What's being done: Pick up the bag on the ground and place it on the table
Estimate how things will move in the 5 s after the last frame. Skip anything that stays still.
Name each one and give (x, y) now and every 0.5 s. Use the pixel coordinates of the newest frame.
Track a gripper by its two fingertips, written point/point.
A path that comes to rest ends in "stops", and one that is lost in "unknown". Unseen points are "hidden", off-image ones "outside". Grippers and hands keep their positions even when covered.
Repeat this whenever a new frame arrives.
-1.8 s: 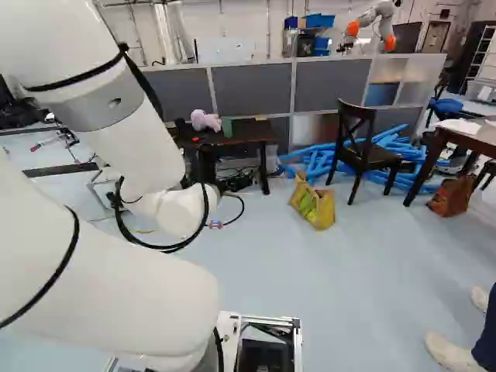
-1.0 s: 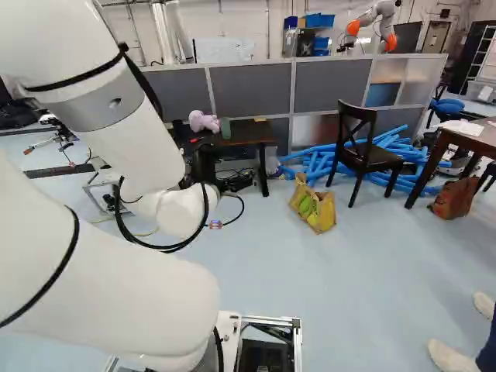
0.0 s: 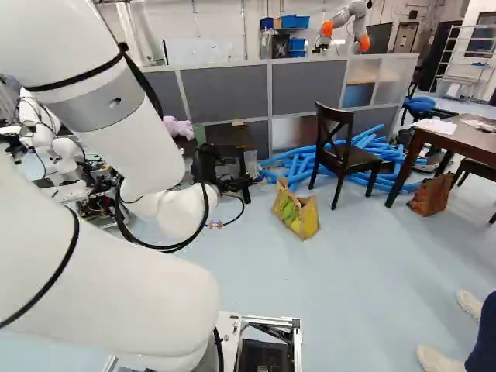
brown tote bag with yellow print: (296, 212) (280, 216) (263, 220) (253, 226) (247, 235) (243, 247) (239, 261) (236, 272) stops

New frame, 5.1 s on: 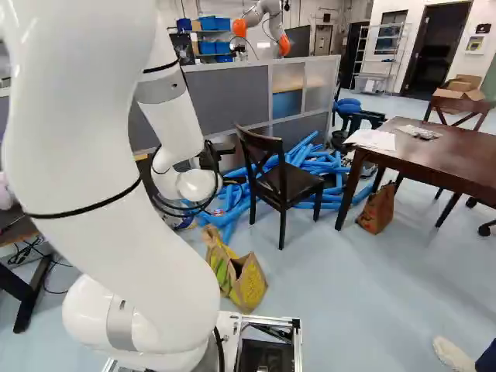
black robot gripper: (233, 148)/(244, 178) (230, 154)/(240, 184) (226, 159)/(237, 188) (223, 167)/(235, 194) (217, 180)/(234, 199) (212, 197)/(233, 205) (208, 215)/(233, 212) (204, 233)/(232, 218) (203, 241)/(231, 223) (202, 246)/(230, 228) (204, 250)/(231, 232)

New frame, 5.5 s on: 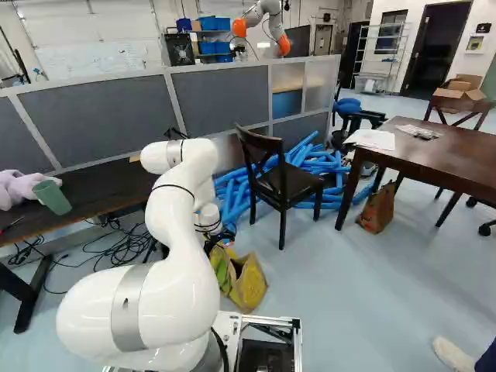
black robot gripper: (206, 253)/(233, 237) (209, 256)/(231, 242) (211, 258)/(230, 247) (213, 258)/(228, 250) (215, 256)/(225, 252) (216, 255)/(222, 253) (216, 253)/(221, 252) (214, 250)/(219, 250) (211, 249)/(217, 249) stops

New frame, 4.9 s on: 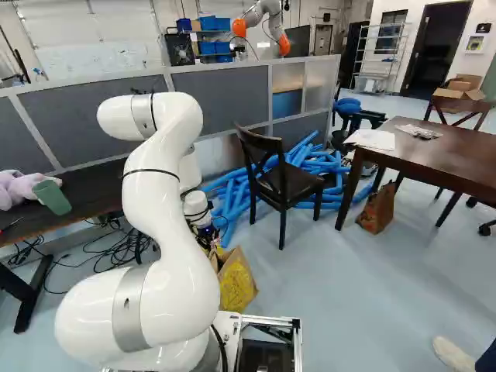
brown tote bag with yellow print: (226, 277) (227, 275) (226, 274) (228, 271) (229, 268) (230, 264) (231, 260) (232, 253) (232, 245) (231, 238) (230, 232)
black robot gripper: (208, 249)/(213, 248) (208, 245)/(214, 244) (208, 242)/(213, 241) (208, 238)/(213, 237) (209, 233)/(215, 232) (211, 227)/(216, 227) (212, 221)/(218, 220) (213, 213)/(219, 213) (213, 205)/(218, 204) (212, 197)/(218, 196) (211, 189)/(218, 188)

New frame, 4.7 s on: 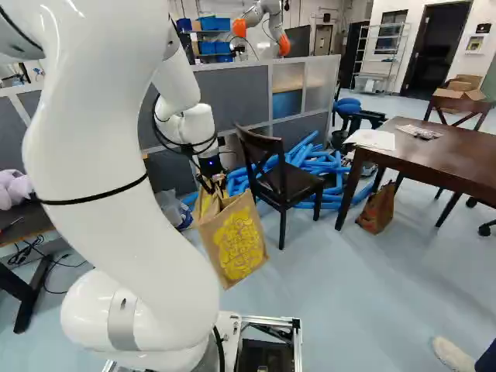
brown tote bag with yellow print: (230, 236) (230, 229) (229, 223) (228, 216) (227, 209) stops
black robot gripper: (212, 194)/(218, 193) (210, 186)/(218, 185) (208, 178)/(217, 177) (206, 170)/(217, 169) (204, 163)/(217, 161) stops

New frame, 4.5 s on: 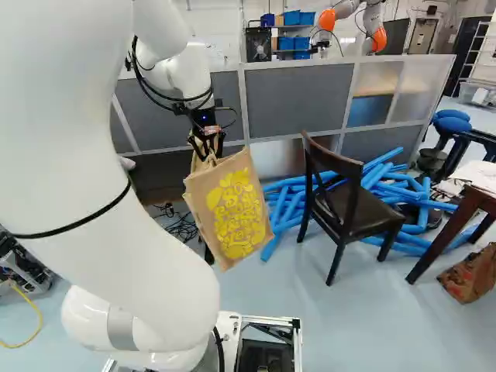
brown tote bag with yellow print: (229, 206) (227, 207) (226, 207) (227, 207) (225, 207) (224, 204) (215, 197) (203, 191) stops
black robot gripper: (204, 160)/(217, 158) (204, 160)/(217, 158) (204, 160)/(217, 158) (204, 160)/(217, 158) (203, 160)/(216, 158) (202, 158)/(215, 156) (194, 155)/(207, 153) (185, 151)/(198, 149) (184, 147)/(197, 146) (185, 148)/(200, 146) (183, 152)/(203, 149)

